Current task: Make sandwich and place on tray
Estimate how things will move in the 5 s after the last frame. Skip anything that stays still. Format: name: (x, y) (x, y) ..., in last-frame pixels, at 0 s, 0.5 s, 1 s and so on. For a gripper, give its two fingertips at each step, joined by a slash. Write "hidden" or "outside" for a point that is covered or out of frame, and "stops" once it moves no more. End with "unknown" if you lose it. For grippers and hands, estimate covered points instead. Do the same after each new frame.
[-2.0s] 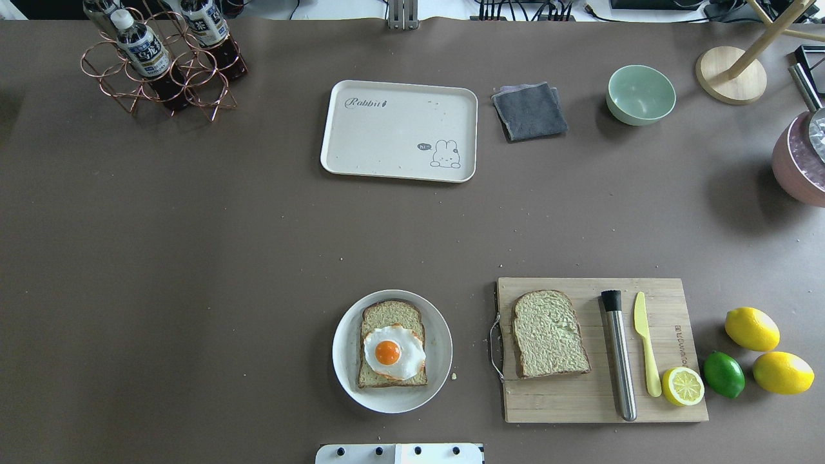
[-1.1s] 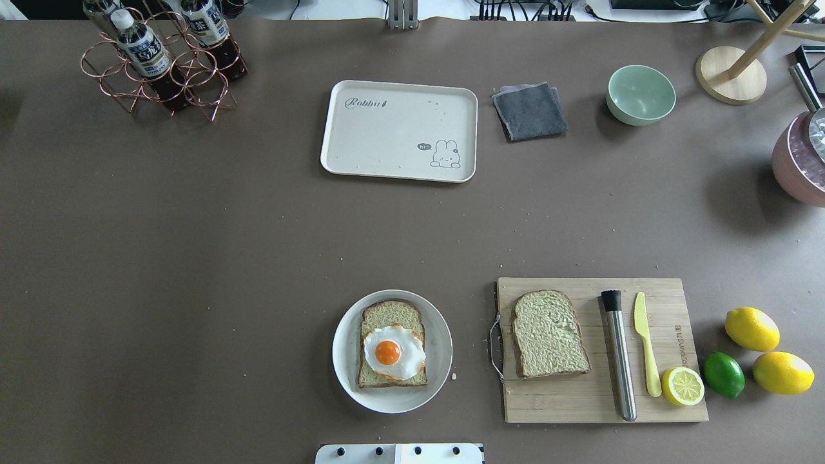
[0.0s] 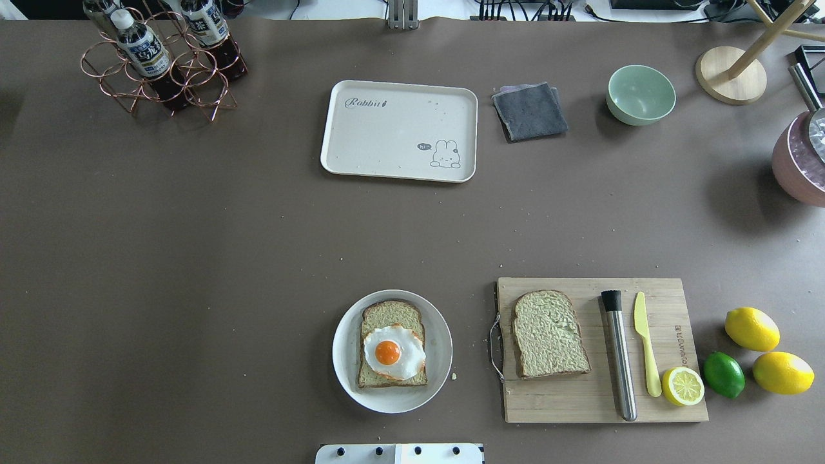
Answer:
robot's left gripper: outside outside outside outside outside outside outside outside outside outside outside/(44, 125)
robot's right gripper: outside outside outside outside outside outside outside outside outside (764, 133)/(812, 129) (677, 146)/(725, 148)

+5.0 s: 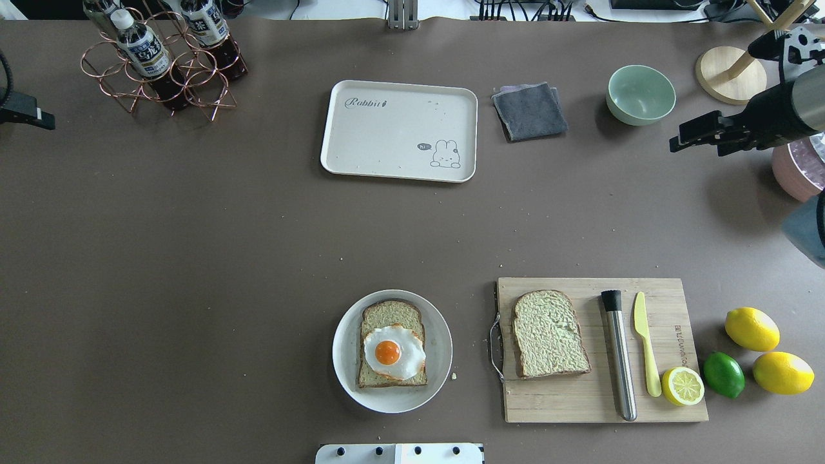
plain bread slice: (549, 334) (549, 334) (549, 334) (549, 334) (549, 334) (549, 334) (547, 333) (543, 331) (527, 313) (496, 292) (444, 305)
robot's left gripper: outside/(48, 126) (71, 162)/(120, 149) (122, 194)/(171, 183) (140, 207)/(189, 196) stops
robot's right gripper: (675, 147)/(723, 149) (615, 195)/(662, 200) (581, 264)/(628, 261) (569, 303)/(616, 295) (551, 329)/(596, 322) (552, 332)/(588, 326) (555, 332)/(586, 327) (567, 326)/(569, 325) (565, 304)/(568, 304) (539, 277)/(541, 277) (467, 303)/(469, 303)

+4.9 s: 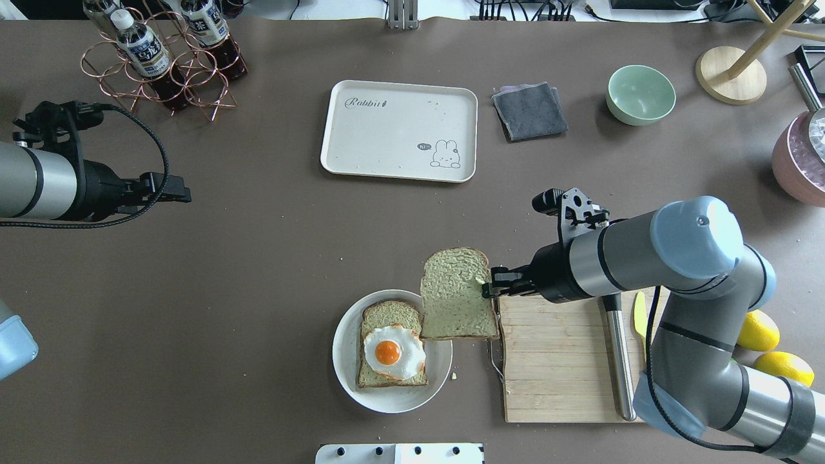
plain bread slice: (458, 295) (406, 331) (390, 338) (386, 336) (385, 336) (385, 336) (385, 336) (385, 336) (385, 336) (391, 334) (402, 326)
round white plate: (392, 352) (392, 352) (392, 352) (392, 352) (392, 352) (392, 352) (392, 352) (392, 352) (392, 352) (397, 349) (404, 341)
fried egg: (393, 352) hidden hidden (393, 352) (393, 352) (393, 352) (393, 352) (393, 352) (393, 352) (397, 349) (407, 341)
robot's left gripper: (140, 208)/(189, 197) (139, 208)/(189, 197) (139, 209)/(189, 198) (138, 209)/(188, 198) (145, 208)/(194, 197) (209, 231)/(255, 217) (286, 293)/(327, 281) (318, 337)/(350, 329) (328, 344)/(346, 340) (340, 348)/(355, 344) (351, 342)/(352, 342)
robot's right gripper: (485, 291)/(487, 291) (431, 331)/(433, 331) (419, 336)/(421, 335) (415, 332)/(419, 332) (405, 317)/(441, 317) (437, 270)/(481, 275) (486, 223)/(529, 233) (500, 208)/(542, 220) stops

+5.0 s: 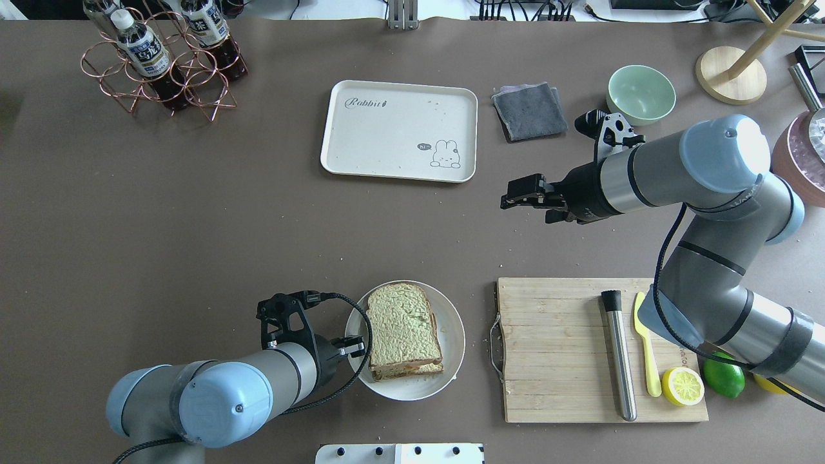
plain bread slice: (402, 326) (408, 292) (401, 210) (394, 128) (394, 109) stops
round white plate: (405, 340) (412, 306) (404, 224) (396, 141) (398, 120) stops
bread slice: (406, 335) (412, 304) (405, 224) (399, 144) (400, 123) stops
fried egg: (407, 340) (413, 307) (407, 225) (401, 143) (403, 122) stops
robot's left gripper: (351, 342)/(353, 342) (355, 313)/(357, 312) (349, 236)/(351, 236) (350, 161)/(352, 160) (360, 145)/(361, 143) (362, 143)/(364, 141) (341, 143)/(368, 116) (281, 157)/(316, 128) (170, 170)/(218, 154) (11, 133)/(69, 137) outside
robot's right gripper: (502, 206)/(544, 218) (502, 205)/(544, 217) (526, 218)/(569, 230) (542, 221)/(585, 234) (544, 216)/(586, 229) (547, 212)/(590, 224) (549, 210)/(591, 222) (558, 202)/(601, 215) (624, 186)/(670, 190) (760, 166)/(814, 152) outside

